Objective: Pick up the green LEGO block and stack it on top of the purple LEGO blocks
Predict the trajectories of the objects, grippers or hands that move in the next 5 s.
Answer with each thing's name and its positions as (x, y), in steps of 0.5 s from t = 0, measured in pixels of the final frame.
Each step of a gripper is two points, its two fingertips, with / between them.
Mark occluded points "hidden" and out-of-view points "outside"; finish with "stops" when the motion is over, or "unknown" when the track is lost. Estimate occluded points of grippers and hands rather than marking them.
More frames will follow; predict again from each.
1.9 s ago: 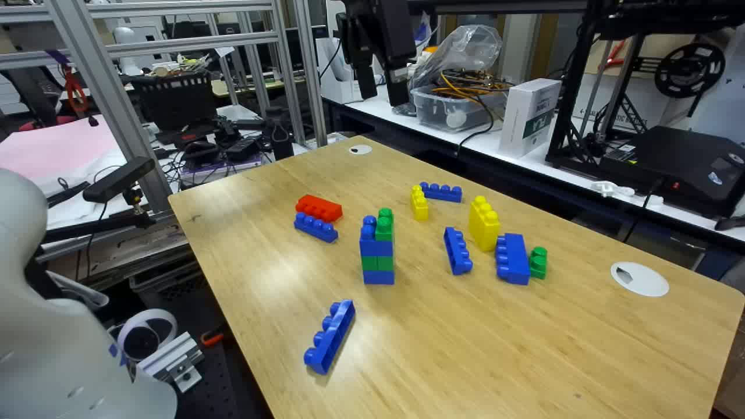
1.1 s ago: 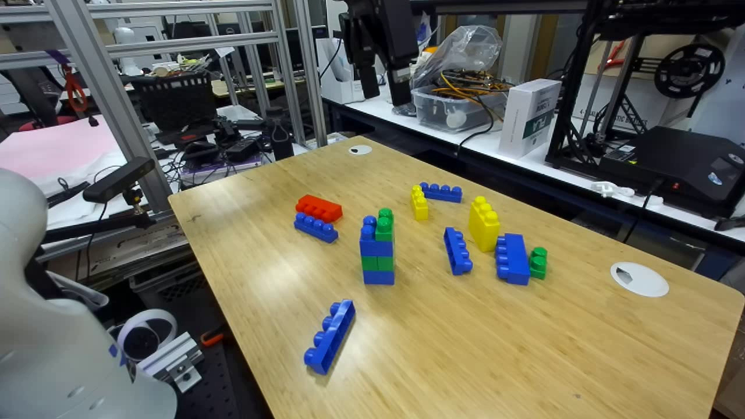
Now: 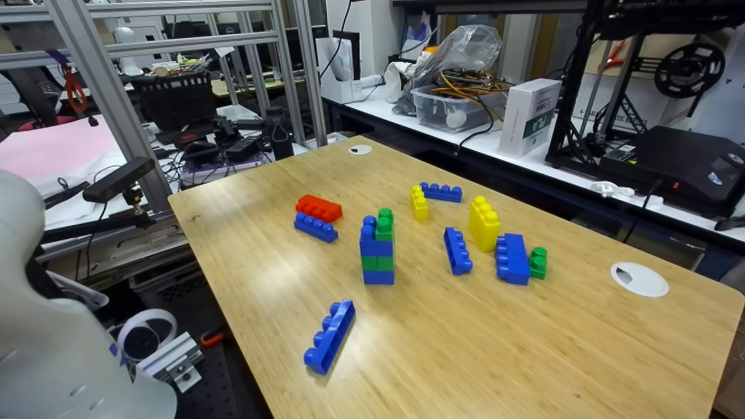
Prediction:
gripper: outside outside/(363, 0) (462, 91)/(433, 85) (533, 176)/(503, 160) (562, 193)/(535, 174) (563, 209)/(539, 188) (561, 211)/(542, 191) (552, 237)/(535, 215) (549, 251)/(534, 229) (541, 263)/(531, 240) (539, 267)/(533, 243)

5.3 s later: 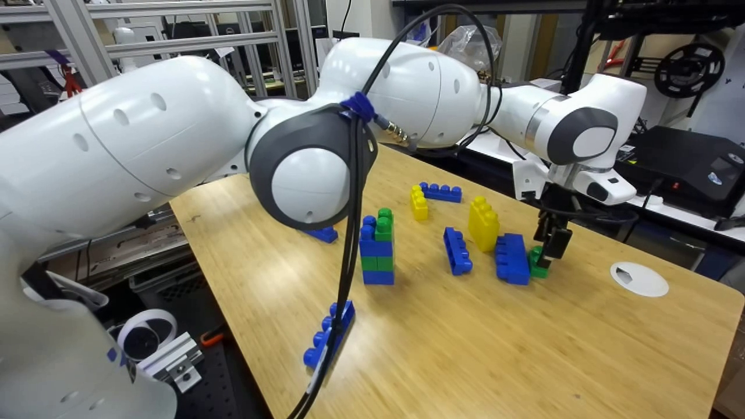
gripper: (543, 267)/(538, 243) (548, 268)/(544, 243) (554, 257)/(547, 232) (594, 191)/(571, 169) (569, 214)/(534, 196) (536, 252)/(507, 229) (524, 260)/(508, 235) (527, 268)/(517, 242) (531, 264)/(524, 238) (537, 263)/(529, 237) (541, 261)/(533, 235)

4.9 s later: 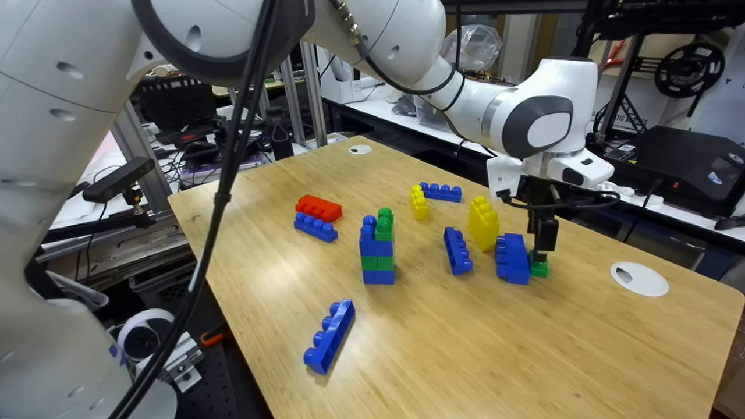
small green LEGO block: (539, 262) (539, 262) (539, 262) (539, 262) (538, 261) (538, 260) (549, 214) (528, 161) (464, 125) (414, 135) (386, 168)
gripper: (540, 261)/(533, 235) (544, 262)/(536, 236) (545, 271)/(537, 244) (543, 273)/(536, 246) (540, 274)/(534, 248) (538, 275)/(534, 254) (551, 248)/(545, 229) (550, 153)/(537, 139) (474, 126)/(457, 117) (419, 143)/(405, 132) (391, 179)/(383, 163)

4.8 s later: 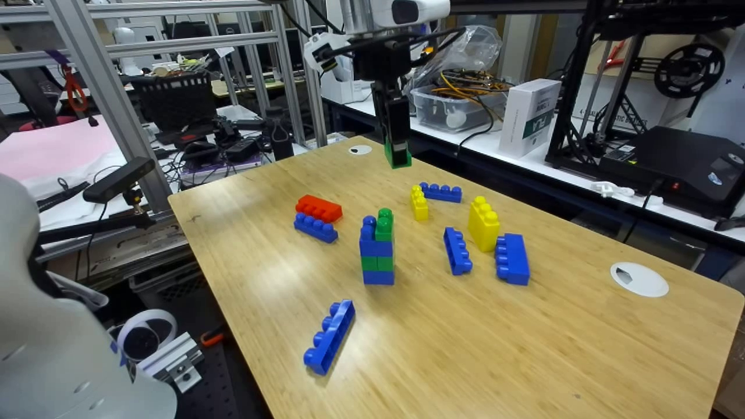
small green LEGO block: (398, 152) (368, 192) (358, 198) (355, 199) (355, 198) (354, 196) (356, 199) (361, 207) (363, 213) (365, 216) (367, 220)
gripper: (403, 163)/(393, 149) (370, 204)/(365, 186) (354, 217)/(354, 197) (356, 213)/(356, 193) (356, 213)/(356, 193) (354, 208)/(355, 189) (353, 213)/(356, 195) (360, 220)/(363, 203) (361, 226)/(363, 208) (363, 228)/(365, 210) (364, 231)/(367, 213)

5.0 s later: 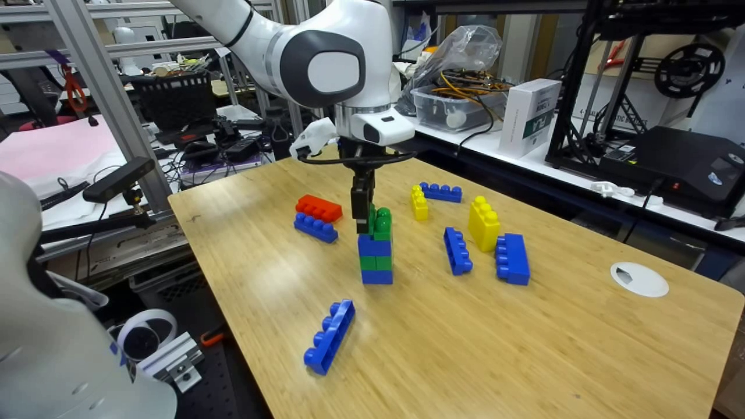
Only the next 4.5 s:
gripper: (364, 231)/(367, 213) (366, 233)/(368, 215) (372, 234)/(373, 215) (374, 233)/(375, 215) (375, 228)/(374, 205) (378, 203)/(374, 182) (380, 175)/(369, 158) (384, 146)/(364, 136) (393, 120)/(366, 115) (404, 110)/(374, 105)

